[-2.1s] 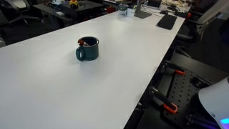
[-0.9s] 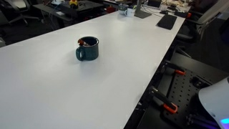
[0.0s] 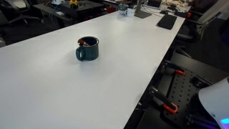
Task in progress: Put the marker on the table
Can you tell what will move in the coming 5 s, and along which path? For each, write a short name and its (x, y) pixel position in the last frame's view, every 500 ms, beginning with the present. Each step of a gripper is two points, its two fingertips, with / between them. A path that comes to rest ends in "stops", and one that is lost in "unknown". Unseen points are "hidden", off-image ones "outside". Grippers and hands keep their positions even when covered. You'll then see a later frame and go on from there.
gripper: outside (89, 9)/(66, 11) (88, 9)/(65, 11) (89, 8)/(68, 11) (91, 20)/(72, 25) (91, 21)/(72, 26) (95, 30)/(78, 36) (98, 37)/(82, 45) (98, 37)/(83, 45) (99, 34)/(85, 42) (100, 33)/(86, 42)

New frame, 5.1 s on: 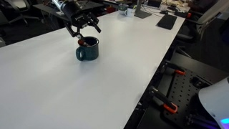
gripper: (100, 33)/(86, 42) (99, 34)/(86, 42) (98, 34)/(84, 43) (100, 32)/(87, 42) (100, 32)/(87, 42) (100, 30)/(90, 40) (94, 24)/(88, 36) (94, 23)/(88, 35) (87, 19)/(84, 33) (75, 23)/(73, 38) (76, 24)/(74, 40)

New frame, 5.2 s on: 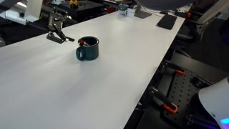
gripper: (75, 24)/(74, 40) (72, 22)/(70, 40) (83, 28)/(79, 44) (89, 29)/(85, 44) (90, 31)/(87, 44) (90, 37)/(89, 42) (90, 36)/(89, 44) (88, 30)/(87, 44) (88, 30)/(87, 43) (88, 35)/(88, 41) (88, 38)/(88, 38)

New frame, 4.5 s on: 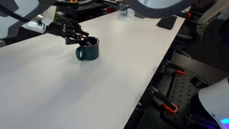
marker with orange-brown cap: (88, 44) (87, 44) (87, 44) (86, 44) (86, 44) (87, 43) (88, 42) (88, 43) (88, 42) (89, 41) (91, 39)
dark teal mug: (88, 49) (88, 48) (87, 47) (87, 47) (87, 47) (87, 47) (87, 47) (87, 47) (88, 47) (90, 45) (93, 43)
gripper: (88, 36)/(88, 40) (88, 38)/(88, 38) (86, 33)/(86, 39) (82, 26)/(83, 40) (80, 26)/(82, 40) (82, 29)/(83, 37) (83, 29)/(84, 37) (85, 28)/(86, 40) (87, 32)/(87, 40) (87, 34)/(88, 39) (88, 35)/(88, 37)

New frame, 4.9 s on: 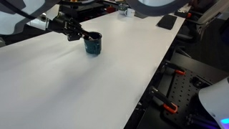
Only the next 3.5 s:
marker with orange-brown cap: (91, 39) (88, 36) (84, 28) (71, 20) (58, 29) (63, 41) (69, 48) (68, 51)
gripper: (88, 35)/(88, 37) (89, 35)/(89, 37) (81, 21)/(80, 24) (71, 12)/(70, 15) (47, 24)/(47, 27) (60, 35)/(61, 38) (69, 38)/(70, 44) (69, 38)/(70, 44)

